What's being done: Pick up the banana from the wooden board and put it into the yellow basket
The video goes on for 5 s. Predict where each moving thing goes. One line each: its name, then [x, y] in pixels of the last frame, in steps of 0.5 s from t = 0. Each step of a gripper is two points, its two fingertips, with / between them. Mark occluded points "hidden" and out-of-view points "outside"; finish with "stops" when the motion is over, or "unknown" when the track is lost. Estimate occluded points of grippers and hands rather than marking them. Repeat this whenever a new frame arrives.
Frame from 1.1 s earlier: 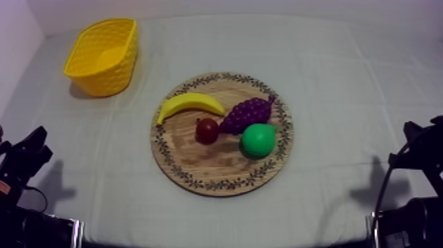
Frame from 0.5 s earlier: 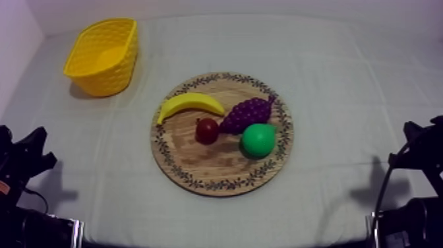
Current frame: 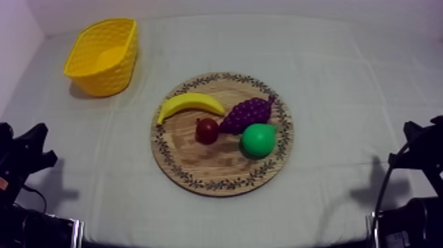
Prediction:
robot's left gripper: [46, 128]/[46, 128] [45, 94]/[45, 94] [83, 41]/[83, 41] [138, 31]/[139, 31] [163, 69]/[164, 71] [158, 88]/[165, 103] [157, 81]/[175, 116] [167, 87]/[183, 119] [178, 88]/[191, 116] [184, 91]/[195, 113] [186, 99]/[193, 111]

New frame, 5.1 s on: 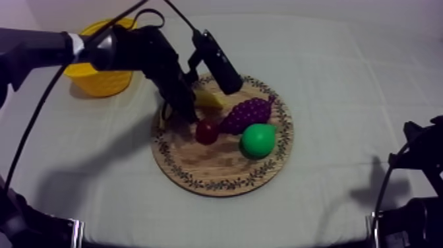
yellow banana: [190, 103] [159, 34] [112, 13] [106, 38] [107, 51] [107, 58] stops
robot's left gripper: [184, 97]/[191, 109] [151, 25]/[161, 35] [99, 14]/[109, 20] [95, 40]/[105, 44] [95, 52]/[105, 56] [92, 52]/[106, 59] [99, 55]/[102, 57] [91, 60]/[91, 60] [54, 98]/[54, 98] [33, 122]/[33, 122] [40, 128]/[40, 128]

